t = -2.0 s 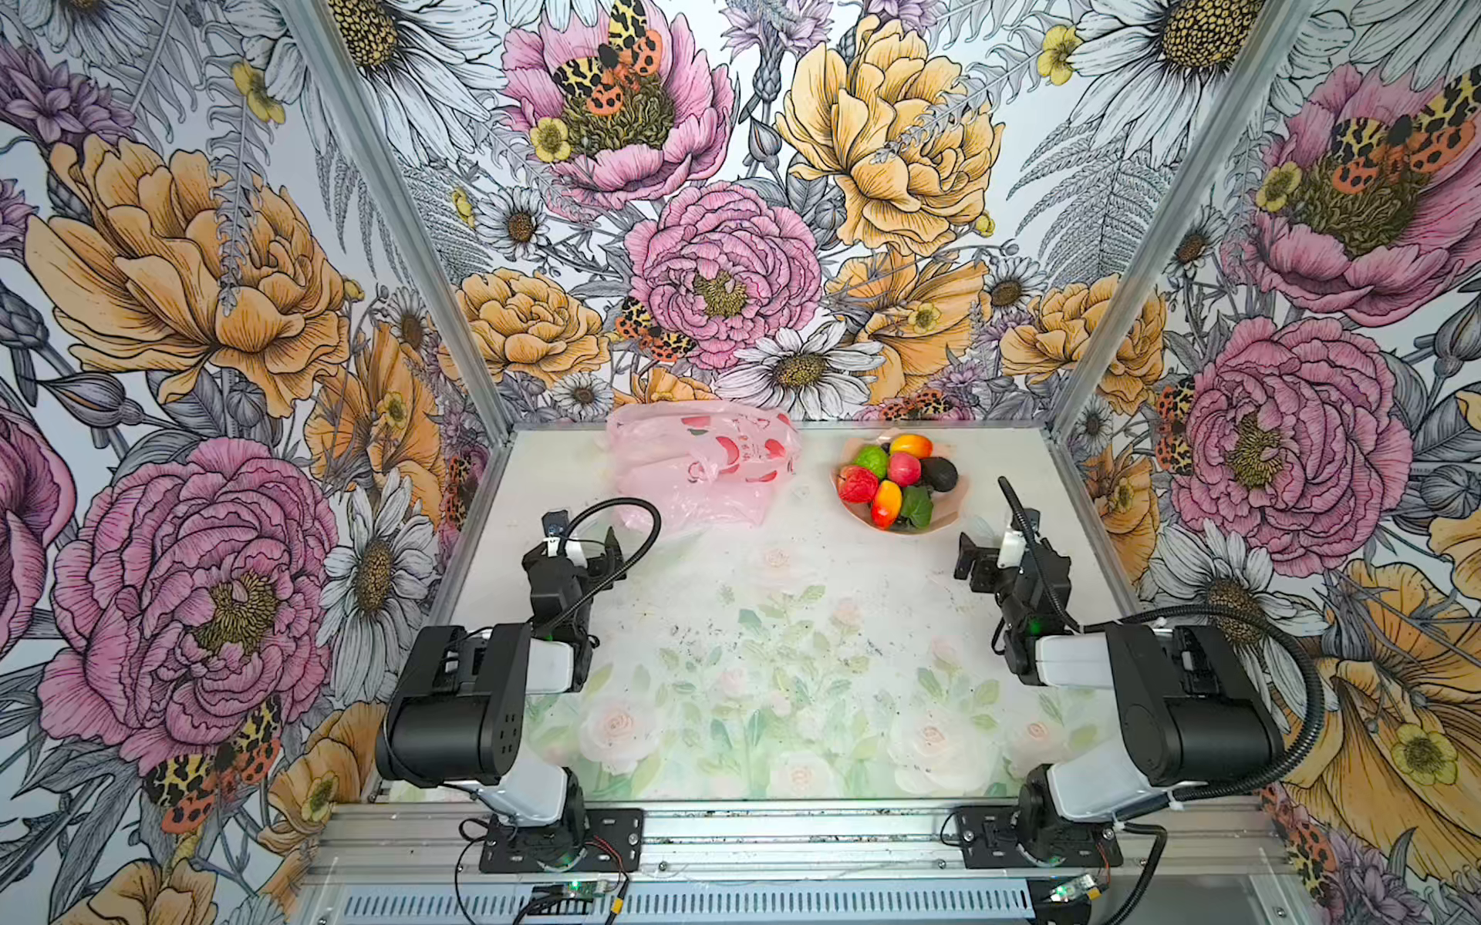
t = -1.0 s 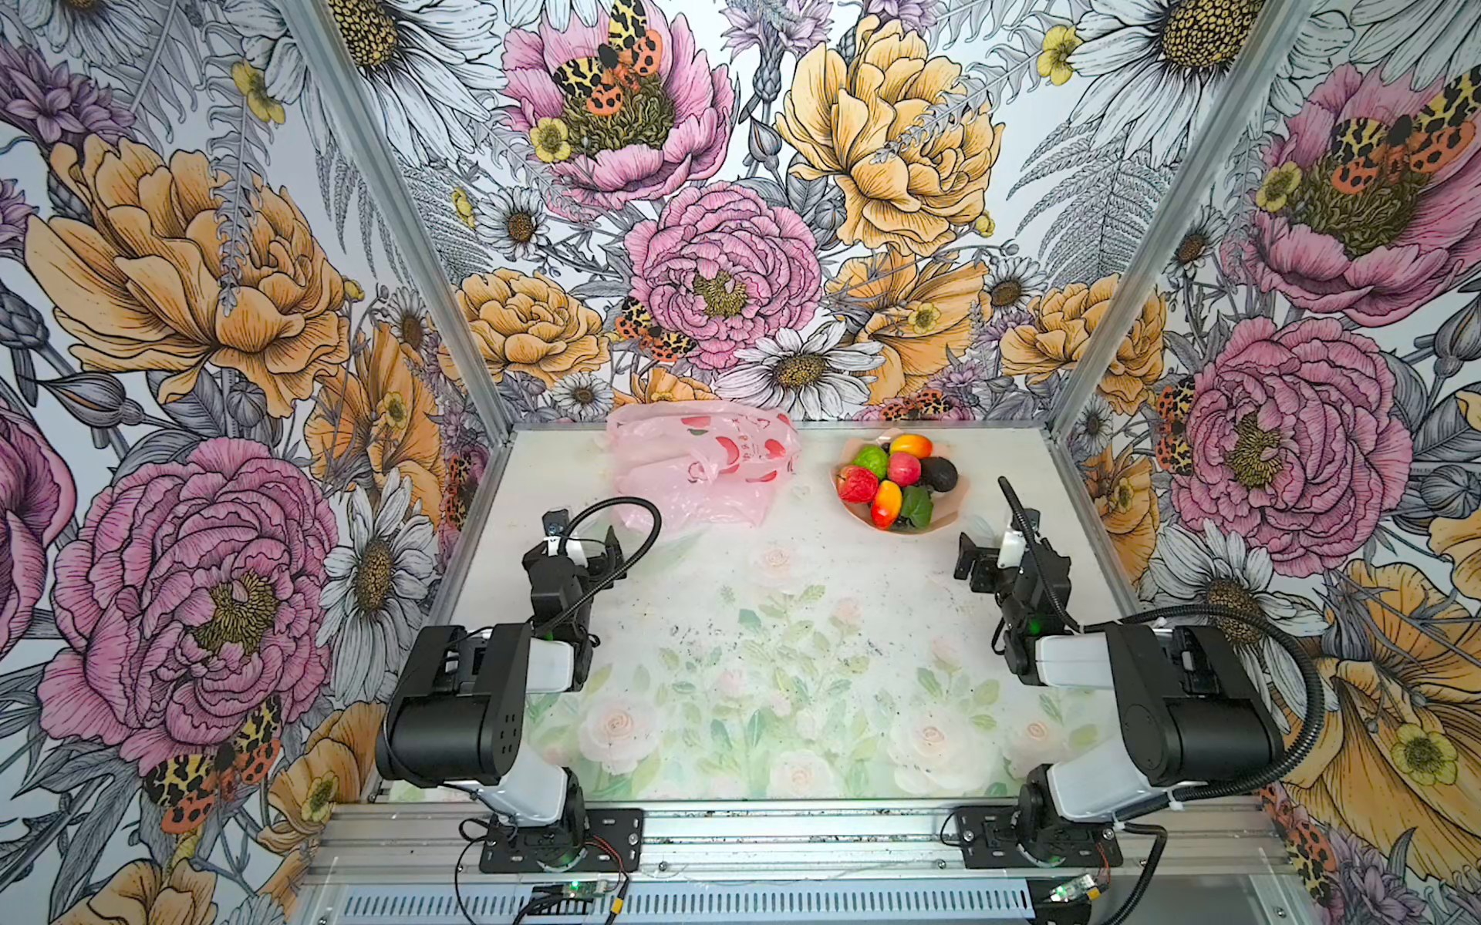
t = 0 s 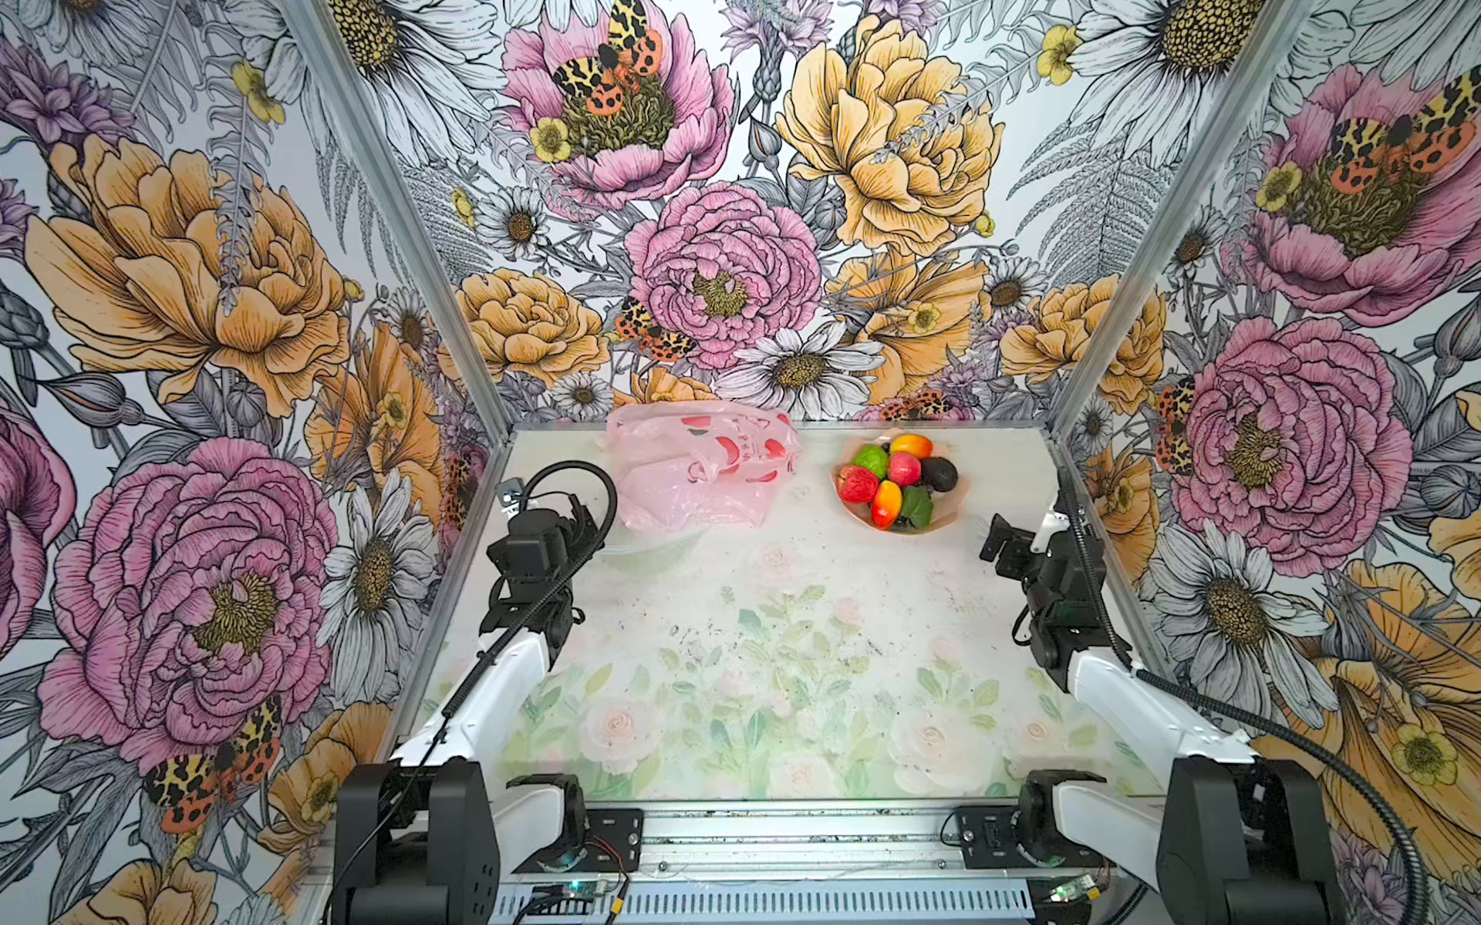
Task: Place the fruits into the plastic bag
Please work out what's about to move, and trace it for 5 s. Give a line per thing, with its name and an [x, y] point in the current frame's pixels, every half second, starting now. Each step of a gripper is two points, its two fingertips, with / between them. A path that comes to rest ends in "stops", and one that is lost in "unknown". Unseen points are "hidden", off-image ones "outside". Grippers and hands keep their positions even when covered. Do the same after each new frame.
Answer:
robot's left gripper: [520, 534]/[579, 509] [531, 553]/[585, 517] [566, 559]/[614, 519] [593, 552]/[633, 510] [641, 560]/[674, 517] [656, 559]/[690, 517] stops
robot's right gripper: [996, 518]/[1058, 535] [1007, 520]/[1064, 548] [988, 503]/[1035, 536] [965, 497]/[996, 537] [969, 505]/[984, 534] [961, 512]/[972, 530] [953, 511]/[960, 522] [950, 515]/[954, 522] [944, 514]/[946, 517] stops

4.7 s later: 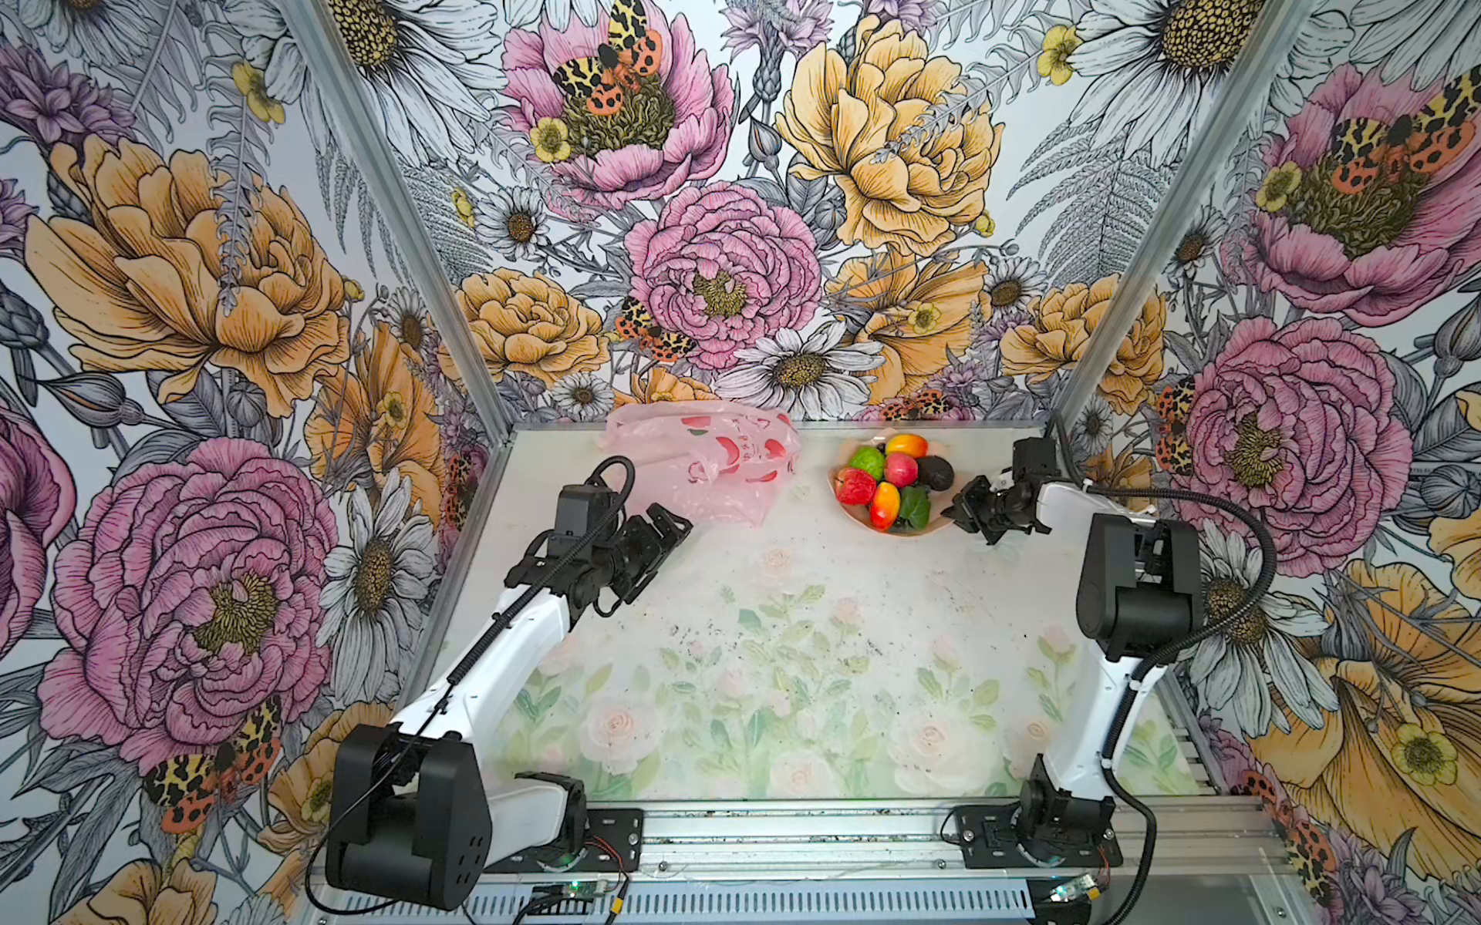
peach scalloped fruit bowl: [896, 488] [871, 506] [846, 527] [818, 563] [791, 598] [775, 627] [792, 629] stops
red-yellow mango: [884, 504] [865, 527] [845, 553] [825, 592] [805, 631] [795, 662] [810, 664] stops
robot's left gripper: [657, 568]/[691, 526] [657, 570]/[691, 527] [655, 579]/[689, 536] [649, 591]/[682, 549] [646, 599]/[679, 557] [646, 608]/[678, 565] [654, 612]/[687, 570] [654, 610]/[688, 568] [645, 604]/[676, 560] [614, 591]/[641, 543] [592, 568]/[609, 512]
robot's right gripper: [942, 514]/[943, 515] [928, 527]/[929, 529] [901, 548]/[902, 550] [863, 568]/[864, 569] [832, 600]/[833, 601] [843, 625]/[844, 626] [858, 621]/[864, 625] [865, 611]/[876, 619] [880, 595]/[892, 604] [878, 524]/[889, 533] [859, 474]/[869, 483]

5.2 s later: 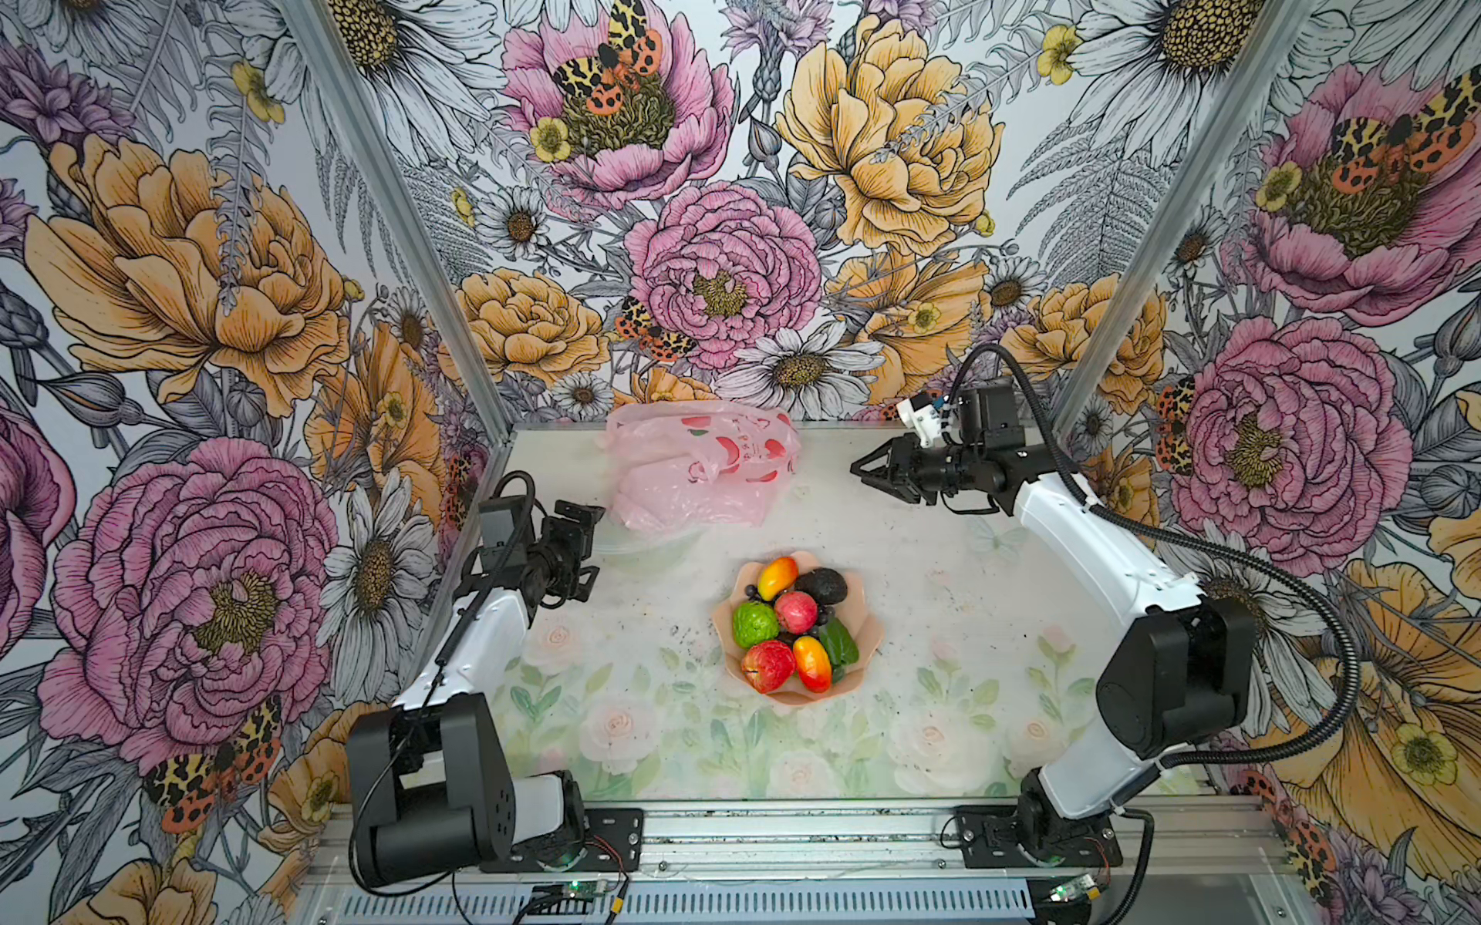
pink plastic bag: [701, 462] [702, 461] [703, 460] [705, 460] [706, 460] [703, 455] [696, 453] [692, 452] [700, 441] [752, 435] [782, 474]
robot's left gripper: [598, 566]/[604, 510] [612, 540]/[610, 489] [637, 510]/[635, 478] [637, 506]/[637, 481] [649, 507]/[649, 493] [645, 487]/[645, 486] [631, 460]/[631, 458] [617, 407]/[617, 406] [689, 371]/[691, 371] [788, 444]/[789, 444] [768, 449]/[770, 449]
robot's right gripper: [852, 469]/[863, 479] [849, 455]/[859, 467] [851, 437]/[862, 451] [851, 430]/[862, 445] [835, 436]/[847, 451] [831, 434]/[844, 448] [818, 432]/[831, 447] [814, 428]/[828, 442] [834, 427]/[848, 440] [877, 456]/[895, 472] [869, 469]/[910, 488]

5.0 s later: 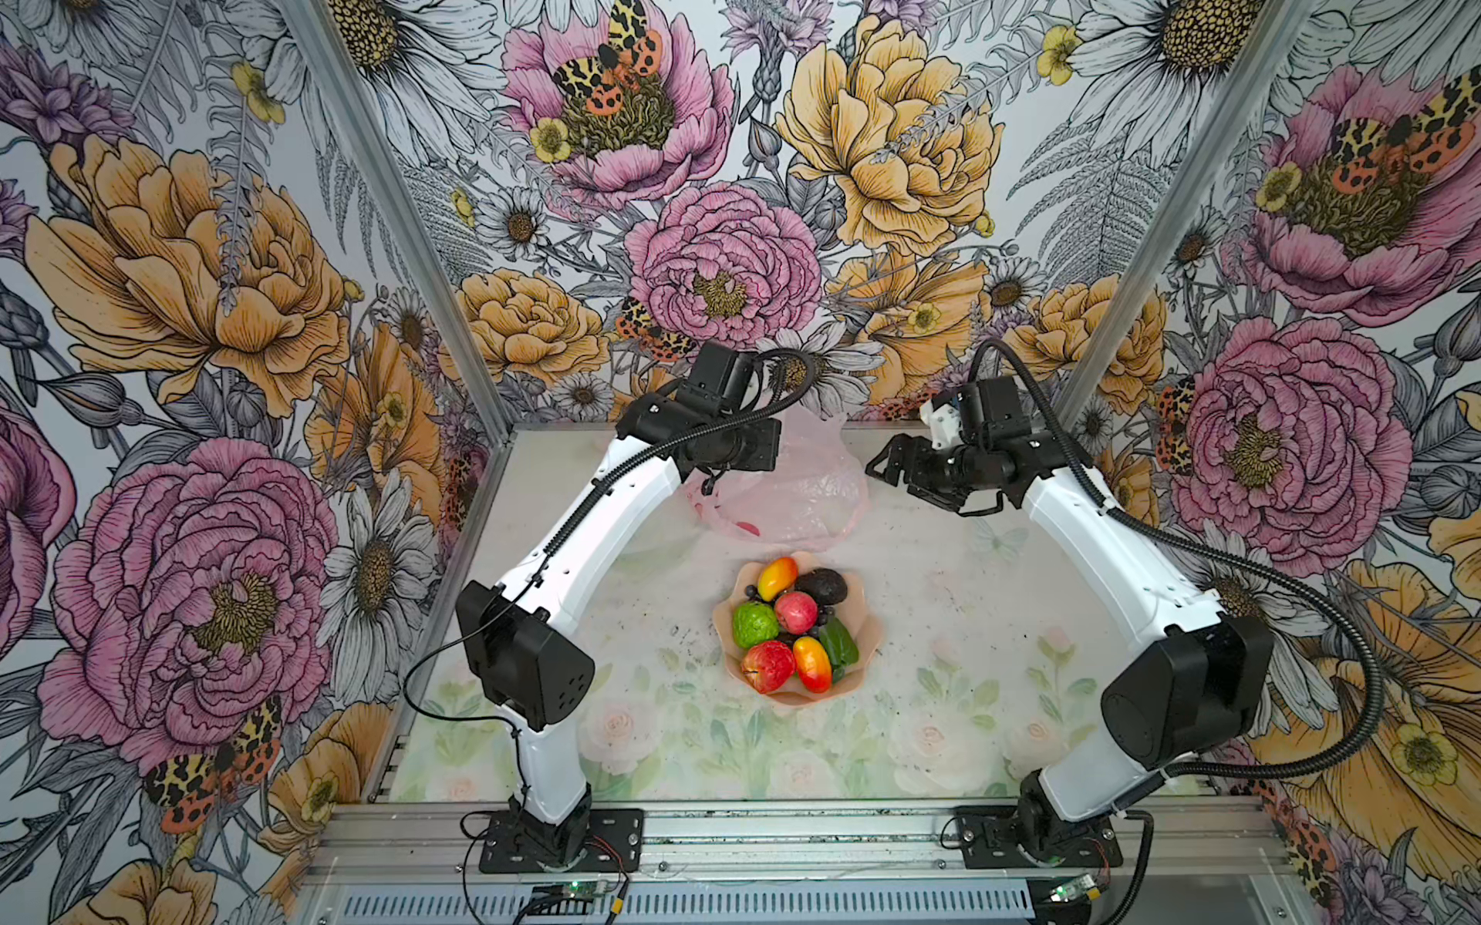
pink plastic bag: [782, 474] [777, 474] [768, 471] [762, 469] [765, 461] [759, 458] [835, 258] [798, 385] [757, 478] [771, 351] [671, 321]
robot's left gripper: [768, 449]/[770, 449] [757, 450]/[758, 450] [743, 450]/[745, 450] [737, 448]/[739, 448] [667, 439]/[668, 438] [652, 460]/[653, 460] [723, 249]/[725, 249] [700, 540]/[701, 540] [672, 454]/[673, 454] [653, 325]/[655, 324] [636, 480]/[638, 480]
robot's right gripper: [869, 469]/[909, 488] [849, 506]/[887, 524] [836, 502]/[862, 515] [832, 502]/[847, 510] [874, 469]/[875, 470] [880, 428]/[881, 428] [920, 202]/[921, 203] [847, 530]/[849, 531] [841, 421]/[842, 421] [854, 257]/[856, 257] [799, 429]/[800, 430]

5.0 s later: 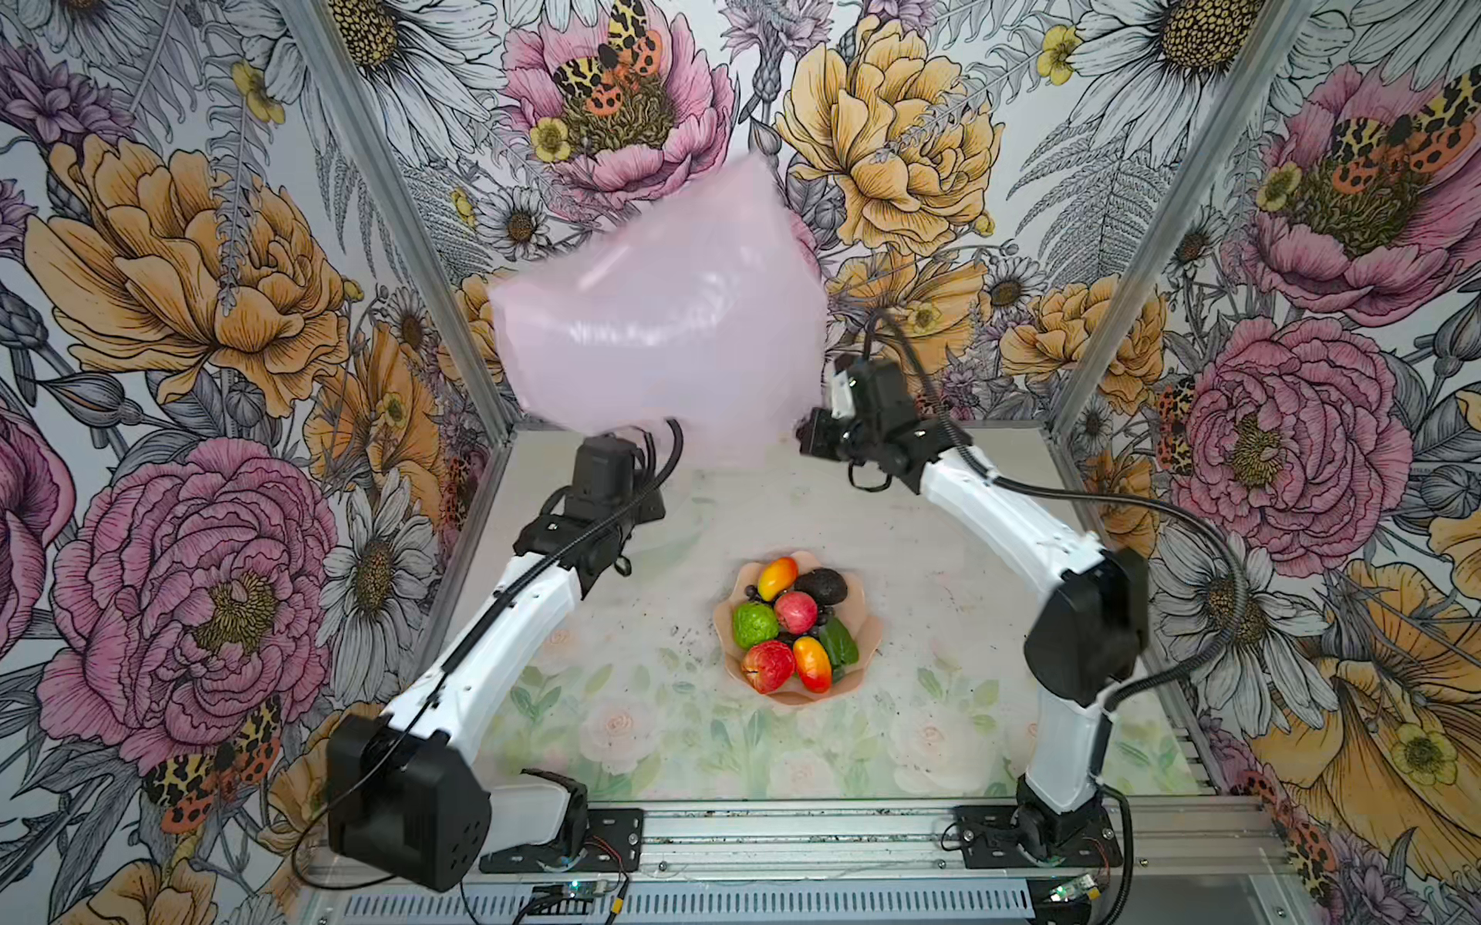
pink plastic bag: [671, 321] [688, 469] [697, 474] [714, 474] stops
red-yellow mango: [812, 664] [812, 664] [812, 664] [812, 664] [812, 664] [812, 664] [812, 664] [812, 664] [815, 664] [817, 664] [835, 625]
robot's left gripper: [636, 479]/[638, 479] [610, 522]/[612, 521] [627, 521]/[629, 521] [653, 522]/[654, 521] [672, 529]/[673, 528] [672, 539]/[673, 538] stops
robot's right gripper: [799, 429]/[800, 429] [783, 439]/[783, 439] [793, 433]/[794, 434] [801, 434]/[829, 446] [855, 424]/[904, 441] [826, 590]/[883, 583] [812, 660]/[852, 648] [801, 668]/[838, 656] [798, 669]/[835, 656] [803, 666]/[826, 659] [821, 626]/[845, 625]

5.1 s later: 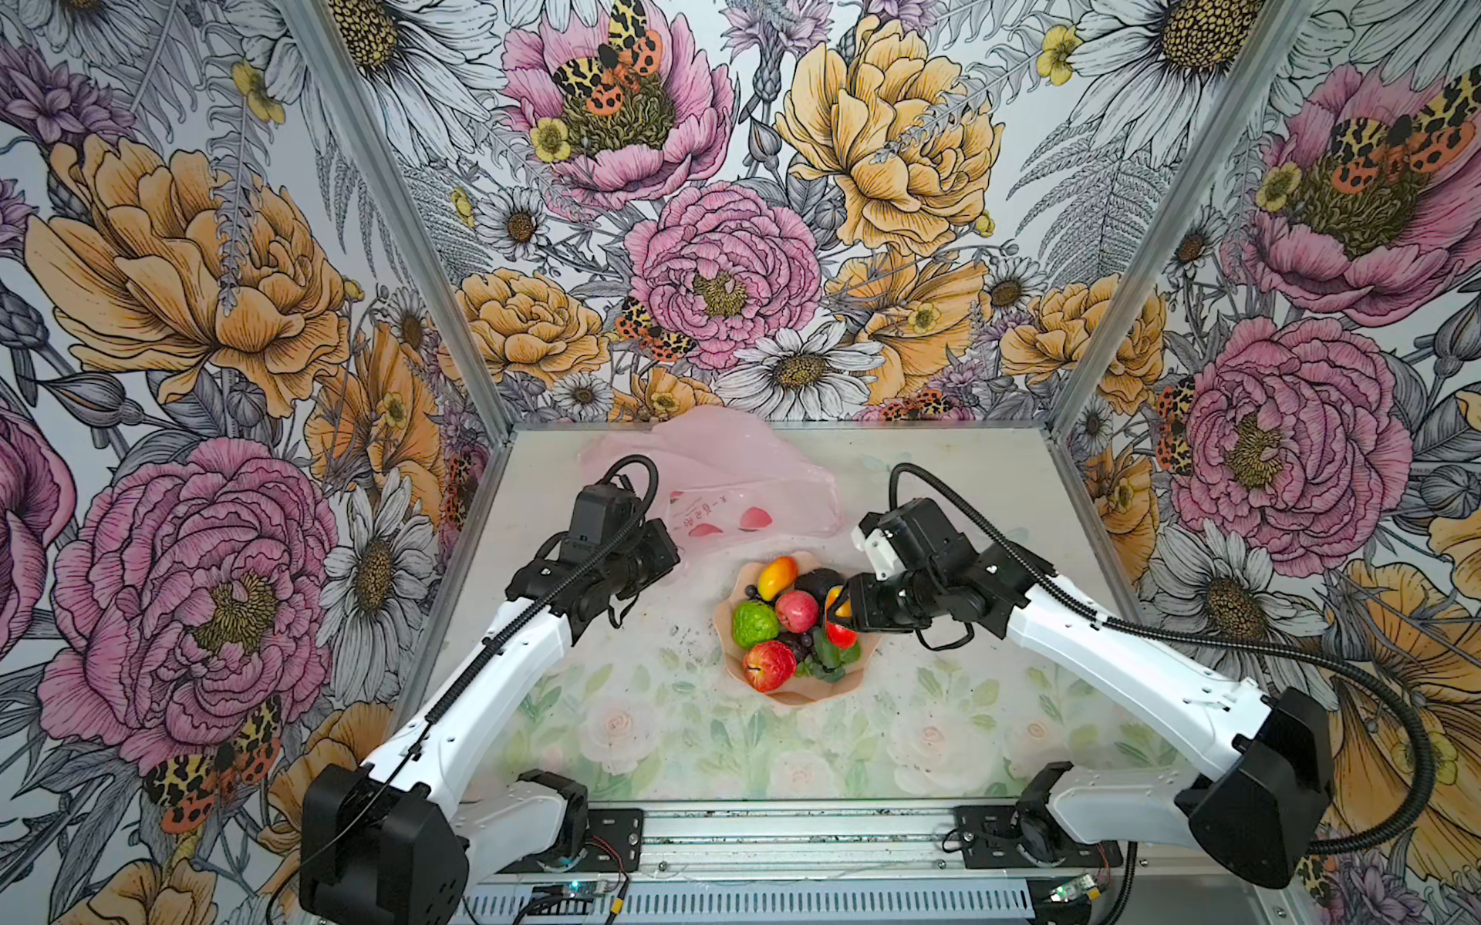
red-yellow mango: [840, 615] [840, 604] [815, 574] [780, 550] [752, 530] hidden hidden hidden hidden hidden hidden
robot's left gripper: [675, 549]/[676, 548] [688, 548]/[689, 548] [720, 546]/[721, 545] [738, 549]/[739, 549] [745, 551]/[747, 550] [756, 552]/[757, 552] [758, 545]/[759, 544] [749, 559]/[750, 558] [744, 556]/[745, 556] [741, 553]/[742, 553] [730, 552]/[731, 552]
robot's right gripper: [830, 616]/[853, 617] [832, 598]/[849, 610] [805, 566]/[819, 586] [763, 538]/[776, 557] [735, 517]/[745, 536] [714, 519]/[724, 538] [704, 501]/[713, 519] [709, 486]/[719, 508] [708, 465]/[721, 498] [713, 441]/[723, 475] [709, 437]/[723, 479]

